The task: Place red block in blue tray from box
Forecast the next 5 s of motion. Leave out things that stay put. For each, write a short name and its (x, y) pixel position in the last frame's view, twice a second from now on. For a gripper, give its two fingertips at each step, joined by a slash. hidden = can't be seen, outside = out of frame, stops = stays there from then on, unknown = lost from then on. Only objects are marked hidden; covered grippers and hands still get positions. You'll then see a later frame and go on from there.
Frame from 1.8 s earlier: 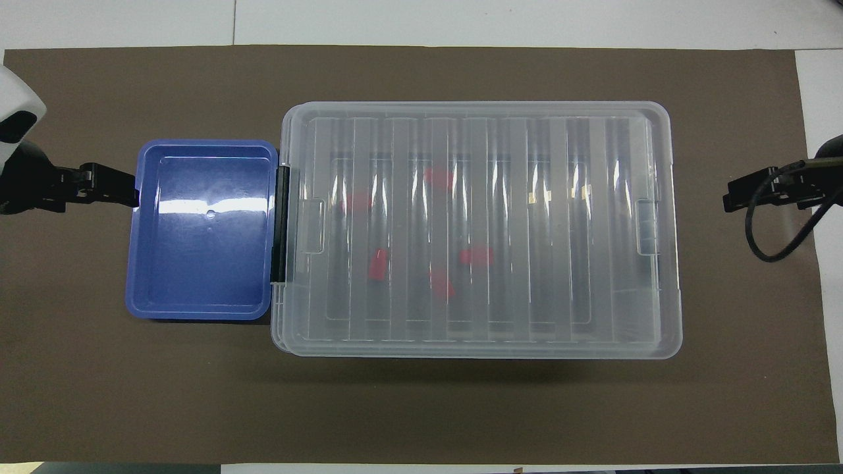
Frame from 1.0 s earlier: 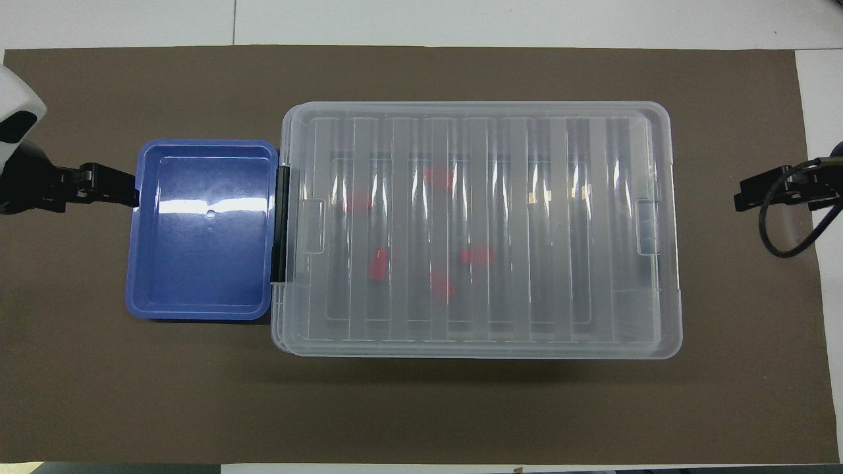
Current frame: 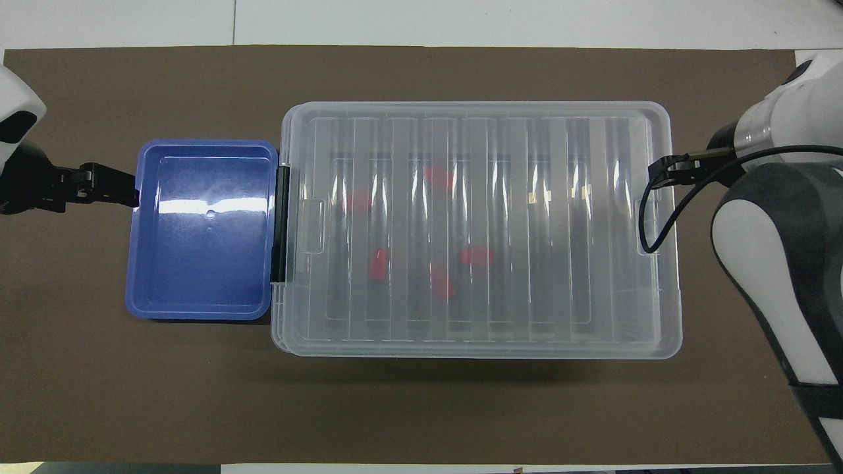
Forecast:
clear plastic box lid: (478, 229) (478, 229) (478, 229) (478, 229) (485, 229) (501, 230) (518, 230) (536, 230) (557, 231) (576, 232) (591, 233)
robot's left gripper: (128, 195)/(58, 201) (128, 195)/(58, 201) (128, 196)/(58, 202) (128, 197)/(57, 203) (125, 200)/(56, 207) (126, 200)/(56, 207) (126, 200)/(57, 207) (127, 201)/(57, 207) (127, 201)/(57, 207) (143, 192)/(73, 196) (235, 199)/(169, 205)
robot's right gripper: (696, 177)/(655, 181) (683, 187)/(630, 192) (695, 207)/(639, 211) (706, 217)/(651, 218) (724, 219)/(668, 219) (744, 219)/(689, 220) (756, 219)/(700, 221) (777, 218)/(722, 221) (797, 219)/(743, 225) (815, 219)/(760, 227) (831, 221)/(776, 231)

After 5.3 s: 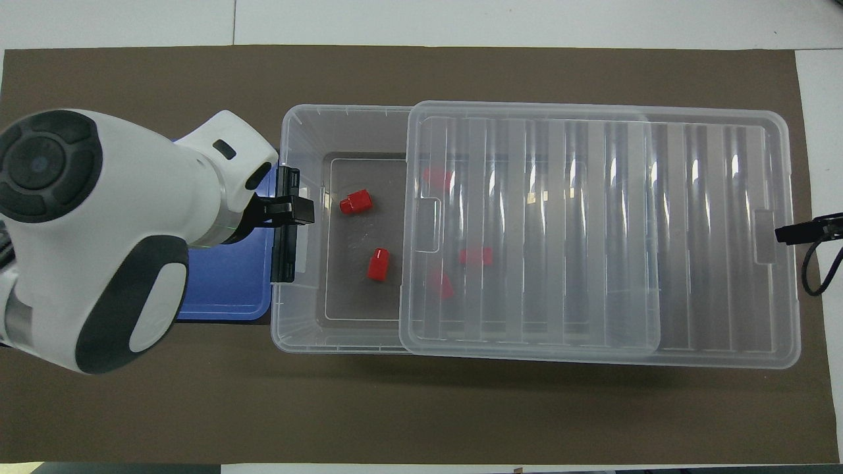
red block: (378, 265) (378, 265) (378, 265) (378, 265) hidden hidden hidden (280, 225) (190, 209) (186, 211) (202, 219)
robot's left gripper: (296, 213)/(233, 218) (361, 235)/(303, 240) (380, 239)/(328, 247) (393, 252)/(345, 257) (398, 261)/(353, 265) (389, 269)/(372, 270) (360, 255)/(341, 257) (281, 228)/(261, 232) (192, 216)/(172, 218) (188, 215)/(171, 216) (208, 223)/(189, 223)
robot's right gripper: (838, 222)/(783, 233) outside/(789, 235) outside/(792, 236) outside/(801, 224) (830, 218)/(765, 230) (823, 232)/(755, 241) (806, 231)/(739, 240) (821, 224)/(752, 232) (823, 221)/(754, 228) (825, 218)/(755, 226) (829, 203)/(758, 211)

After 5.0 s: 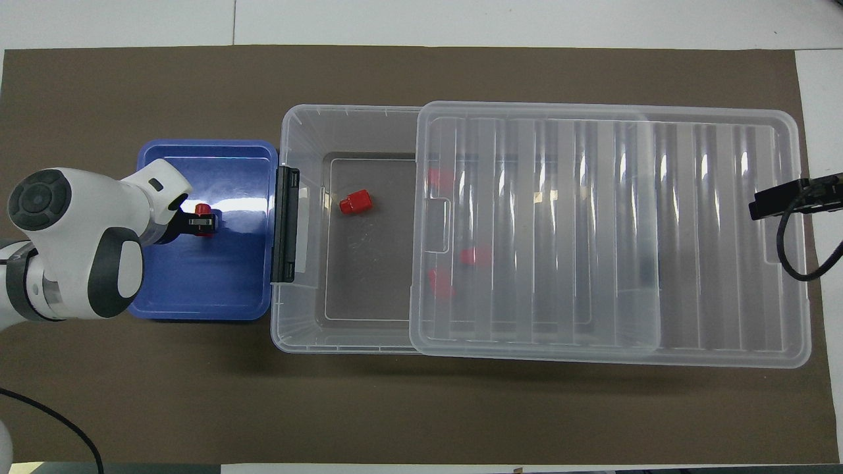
clear plastic box lid: (609, 233) (609, 233) (609, 233) (605, 233) (599, 233) (553, 232) (525, 230) (505, 230) (488, 230) (479, 230) (477, 230)
robot's left gripper: (208, 223)/(188, 223) (218, 212)/(170, 212) (174, 185)/(116, 185) (113, 177)/(44, 179) (104, 194)/(35, 198) (103, 199)/(35, 204) (103, 199)/(34, 203) (97, 199)/(27, 203) stops
robot's right gripper: (829, 203)/(758, 210) outside/(831, 196) outside (810, 217)/(810, 217) (796, 214)/(795, 214) (747, 212)/(746, 212) (718, 212)/(718, 212) (696, 213)/(695, 213) (684, 216)/(684, 216) (673, 218)/(672, 218) (680, 216)/(679, 216)

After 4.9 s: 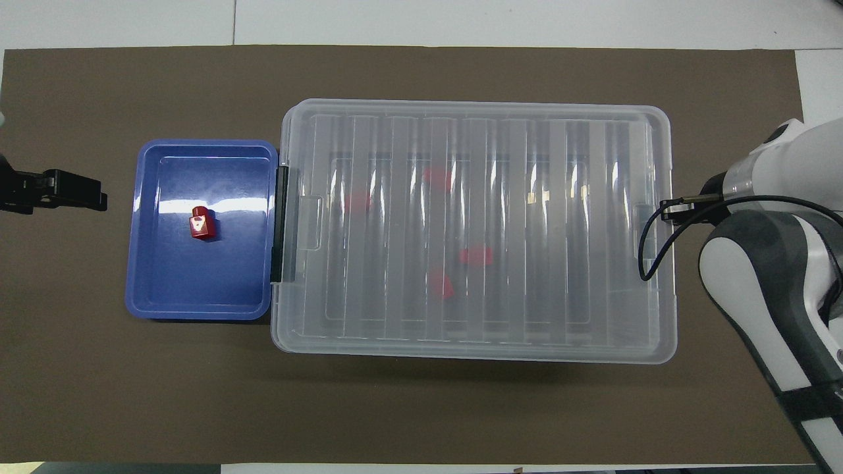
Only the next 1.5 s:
robot's right gripper: (673, 218)/(672, 218) (732, 219)/(732, 219) (780, 224)/(733, 224) (790, 212)/(722, 213)

